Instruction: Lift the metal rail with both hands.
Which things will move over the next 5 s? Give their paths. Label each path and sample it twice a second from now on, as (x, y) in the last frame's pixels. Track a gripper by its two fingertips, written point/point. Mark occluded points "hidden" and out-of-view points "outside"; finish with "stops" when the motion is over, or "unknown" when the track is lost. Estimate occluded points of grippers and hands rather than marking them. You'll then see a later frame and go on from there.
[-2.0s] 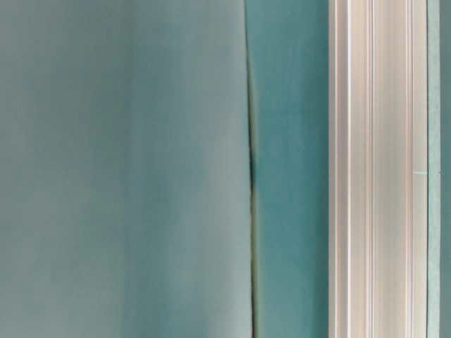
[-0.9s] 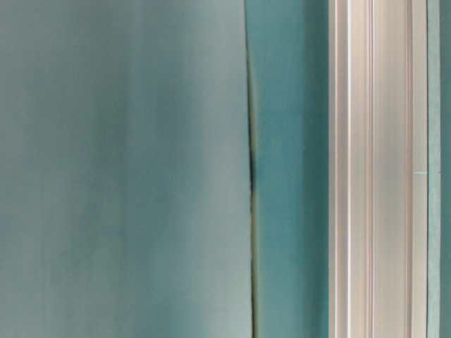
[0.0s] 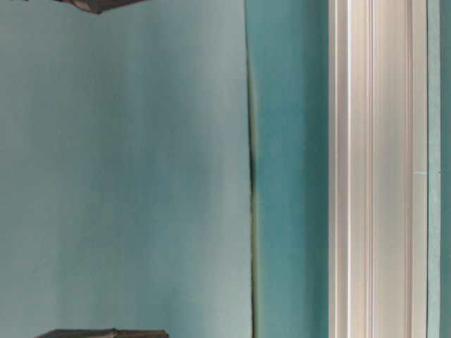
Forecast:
silver metal rail: (378, 171) (378, 171) (378, 171) (378, 171) (378, 171) (378, 171) (378, 171) (378, 171) (359, 171) (317, 171) (236, 169)
left gripper: (167, 337)/(169, 337) (229, 329)/(237, 337) (274, 327)/(287, 337) (313, 325)/(331, 337) (344, 326)/(367, 337) (368, 326)/(395, 337) (381, 326)/(412, 337) (391, 330)/(419, 337) (375, 335)/(397, 337) (331, 337)/(349, 337) (251, 337)/(265, 337)
right gripper: (194, 0)/(194, 0) (260, 0)/(268, 0) (284, 10)/(297, 0) (312, 15)/(330, 0) (346, 15)/(370, 0) (371, 14)/(399, 0) (381, 9)/(412, 0) (390, 5)/(416, 0) (374, 4)/(396, 0) (334, 4)/(352, 0) (262, 2)/(274, 0)

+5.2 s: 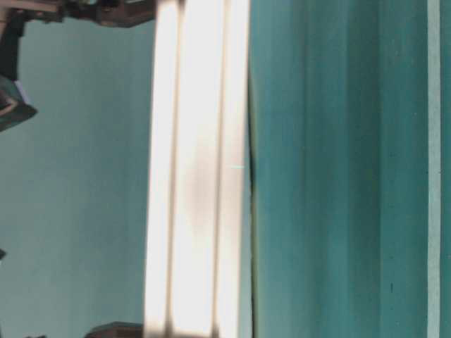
silver metal rail: (197, 168) (122, 166) (46, 166) (0, 169) hidden hidden hidden hidden (82, 172) (182, 174) (251, 174)
left gripper: (213, 337)/(224, 337) (141, 337)/(148, 337) (81, 334)/(85, 337) outside outside outside outside outside (110, 327)/(116, 337) (204, 331)/(215, 337) (271, 328)/(286, 337)
right gripper: (227, 1)/(236, 0) (155, 1)/(161, 0) (93, 0)/(97, 0) outside outside outside outside outside (107, 13)/(112, 1) (199, 23)/(211, 7) (265, 24)/(281, 10)

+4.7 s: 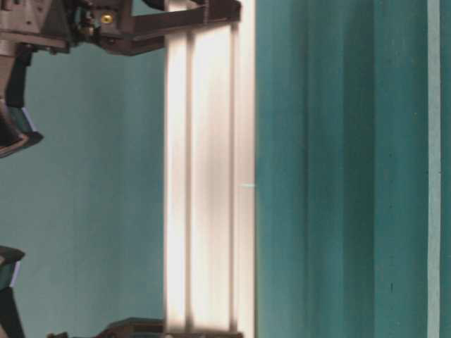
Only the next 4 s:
silver metal rail: (210, 175) (273, 174) (329, 173) (357, 171) (374, 171) (379, 171) stops
left gripper: (230, 330)/(242, 337) (293, 326)/(310, 337) (350, 323)/(369, 335) (379, 322)/(400, 334) (394, 323)/(417, 335) (398, 323)/(421, 335) (397, 321)/(421, 333) (390, 325)/(423, 337) (386, 321)/(425, 337)
right gripper: (227, 25)/(240, 11) (286, 23)/(303, 9) (339, 20)/(359, 5) (368, 13)/(390, 1) (388, 12)/(410, 0) (393, 13)/(416, 0) (392, 12)/(416, 0) (389, 13)/(418, 0) (386, 9)/(419, 0)

